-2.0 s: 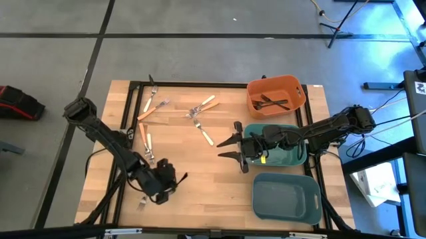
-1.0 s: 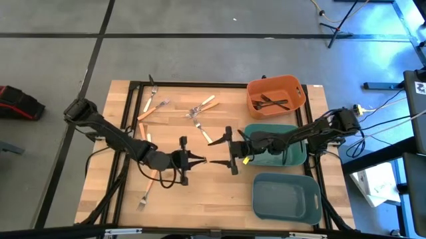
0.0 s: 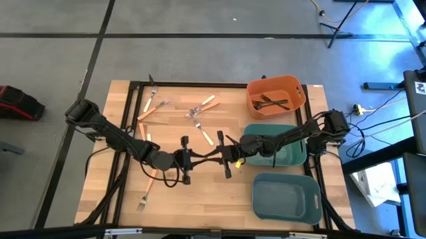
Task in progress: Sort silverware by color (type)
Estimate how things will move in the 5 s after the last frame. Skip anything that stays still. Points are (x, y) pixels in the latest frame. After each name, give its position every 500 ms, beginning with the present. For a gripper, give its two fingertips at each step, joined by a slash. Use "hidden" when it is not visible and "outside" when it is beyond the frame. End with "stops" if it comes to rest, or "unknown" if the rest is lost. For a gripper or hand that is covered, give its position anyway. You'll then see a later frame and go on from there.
black fork: (198, 160) (222, 147) (250, 114) (264, 103) stops
robot's right gripper: (202, 159)/(202, 158) (210, 144)/(210, 143) (242, 110)/(242, 110) (259, 92)/(259, 92) (264, 92)/(264, 92) (266, 95)/(268, 92) (243, 97)/(248, 91) (219, 117)/(224, 107) (209, 129)/(214, 119) (204, 134)/(209, 125) (205, 135)/(209, 128)

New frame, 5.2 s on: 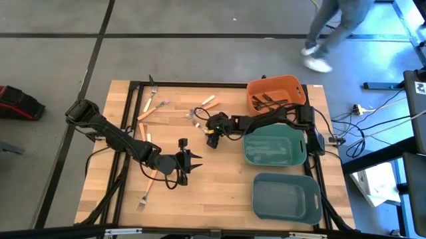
white-handled fork: (204, 131) (203, 131) (204, 130) (204, 131) (203, 131) (207, 130) (223, 131) (247, 135) (264, 142) (264, 146) (263, 146)
robot's left gripper: (202, 158)/(203, 163) (202, 158)/(203, 163) (201, 160)/(201, 166) (194, 164)/(194, 170) (195, 159)/(195, 165) stops
robot's right gripper: (206, 135)/(209, 129) (208, 133)/(208, 132) (209, 133)/(209, 132) (208, 134)/(208, 132) (207, 135)/(208, 134) (212, 132)/(213, 131) (229, 133)/(229, 132) (253, 137)/(253, 136) (268, 145)/(268, 143) (266, 145)/(267, 142) (253, 142)/(256, 133)

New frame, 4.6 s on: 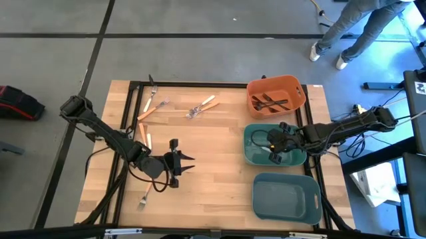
robot's left gripper: (195, 160)/(195, 165) (195, 161)/(195, 167) (201, 144)/(202, 150) (200, 119)/(204, 128) (198, 104)/(202, 112) (191, 90)/(195, 96) (195, 89)/(199, 94) (201, 95)/(205, 100) (201, 99)/(204, 105) (201, 101)/(201, 103) (202, 104)/(202, 106)
robot's right gripper: (266, 146)/(268, 141) (247, 139)/(250, 130) (232, 133)/(234, 123) (226, 143)/(226, 132) stops

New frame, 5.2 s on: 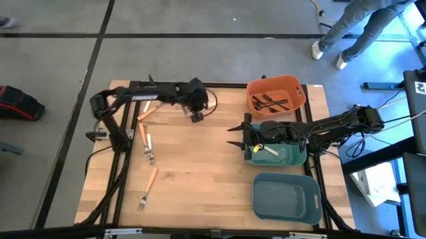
white-handled fork: (201, 108) (204, 127) (204, 131) (205, 132) (207, 133) (227, 131) (259, 132) (267, 136) (268, 141) (267, 149) (267, 153)
robot's left gripper: (203, 106)/(203, 107) (205, 126)/(205, 128) (207, 130)/(207, 132) (207, 131)/(207, 133) (207, 131)/(207, 134) (201, 129)/(201, 135) (200, 130)/(199, 137) (200, 130)/(199, 136) (200, 131)/(199, 137) (200, 128)/(200, 134) (200, 127)/(200, 133)
robot's right gripper: (227, 142)/(227, 132) (227, 137)/(228, 127) (217, 137)/(218, 127) (210, 138)/(211, 129) (211, 135)/(211, 132) (225, 133)/(226, 130) (266, 133)/(267, 130) (268, 138)/(268, 135) (263, 141)/(264, 138) (260, 134)/(264, 126) (266, 109)/(273, 104)

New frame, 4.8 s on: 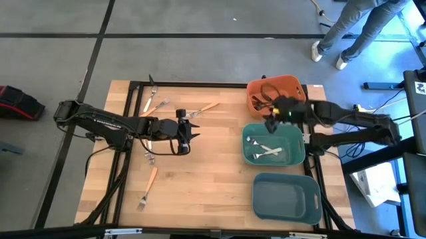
orange-handled fork: (202, 110) (202, 110) (202, 110) (202, 110) (202, 110) (202, 110) (202, 110) (202, 111) (201, 119) (202, 140) (203, 157)
robot's left gripper: (199, 127)/(200, 133) (200, 126)/(200, 132) (200, 125)/(200, 131) (198, 119)/(200, 124) (197, 108)/(199, 113) (199, 107)/(201, 111) (200, 110)/(202, 113) (200, 112)/(200, 113) (198, 117)/(198, 118) (199, 144)/(199, 146) (201, 156)/(201, 158)
robot's right gripper: (263, 116)/(270, 110) (270, 102)/(277, 98) (268, 100)/(275, 97) (265, 98)/(272, 94) (235, 112)/(239, 104) (214, 145)/(214, 134) (213, 146)/(213, 135) (215, 147)/(215, 137) (219, 145)/(220, 135) (221, 156)/(222, 146) (217, 165)/(216, 154)

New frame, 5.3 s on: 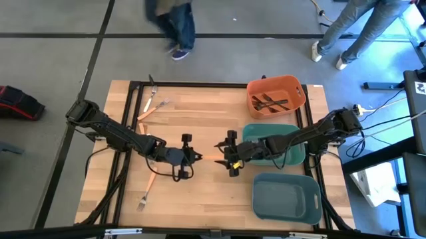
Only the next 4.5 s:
orange-handled fork: (204, 157) (205, 158) (206, 158) (229, 158) (253, 160) (270, 175) (276, 183) stops
robot's right gripper: (215, 162)/(215, 148) (215, 160)/(214, 156) (215, 159)/(214, 156) (233, 158)/(233, 155) (263, 160)/(262, 157) (281, 175)/(280, 172) (291, 180)/(290, 177) (294, 178)/(294, 175) stops

